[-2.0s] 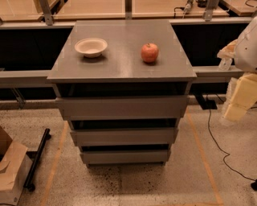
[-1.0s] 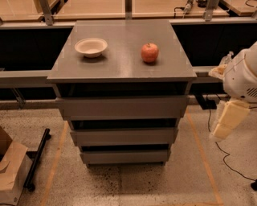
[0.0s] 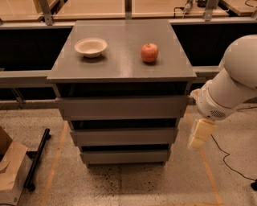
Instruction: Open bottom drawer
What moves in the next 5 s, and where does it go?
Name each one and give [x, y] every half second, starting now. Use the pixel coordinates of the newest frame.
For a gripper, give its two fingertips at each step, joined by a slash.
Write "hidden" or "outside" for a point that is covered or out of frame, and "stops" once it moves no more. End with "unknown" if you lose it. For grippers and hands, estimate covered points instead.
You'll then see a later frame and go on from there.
robot gripper with cream fingers: [192, 148]/[191, 95] [181, 154]/[178, 103] [171, 161]/[167, 113] [165, 166]/[161, 122] [163, 167]/[160, 125] [161, 168]/[158, 127] [157, 170]/[155, 132] [156, 172]/[155, 135] [153, 173]/[153, 138] [150, 173]/[150, 141] [150, 174]/[150, 142]

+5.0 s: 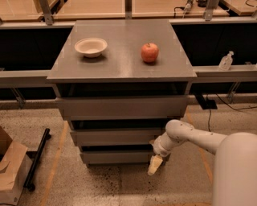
gray drawer: [125, 155] [125, 155] [125, 155] [125, 155] [125, 155] [125, 155] [125, 155] [125, 156] [125, 158] [125, 160] [125, 162]
robot gripper with cream fingers: [150, 174]/[150, 142] [152, 177]/[152, 147] [152, 178]/[154, 149] [153, 176]/[155, 149] [153, 175]/[157, 149] [153, 173]/[156, 146] [150, 173]/[155, 146] [148, 174]/[154, 148] [147, 169]/[152, 152] [147, 166]/[149, 157] [147, 168]/[148, 161]

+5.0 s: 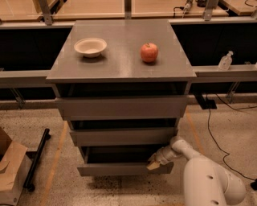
gray drawer: [125, 162] [125, 162] [125, 161] [125, 162] [125, 162] [125, 159] [125, 157] [125, 159] stops
robot gripper with cream fingers: [147, 168]/[148, 161] [147, 167]/[148, 161] [147, 167]/[148, 160] [147, 167]/[148, 160] [147, 167]/[148, 160] [147, 172]/[150, 155] [148, 177]/[153, 150] [149, 180]/[154, 154] [150, 181]/[154, 154] stops

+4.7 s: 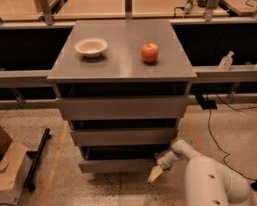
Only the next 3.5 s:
gray drawer: [125, 160] [125, 161] [125, 162] [125, 163] [125, 167] [126, 170] [126, 174] [126, 177]
robot gripper with cream fingers: [150, 181]/[154, 155] [151, 183]/[155, 156] [151, 184]/[156, 157] [152, 186]/[157, 160] [153, 190]/[157, 165] [155, 194]/[158, 169] [157, 201]/[160, 178] [159, 204]/[162, 185]

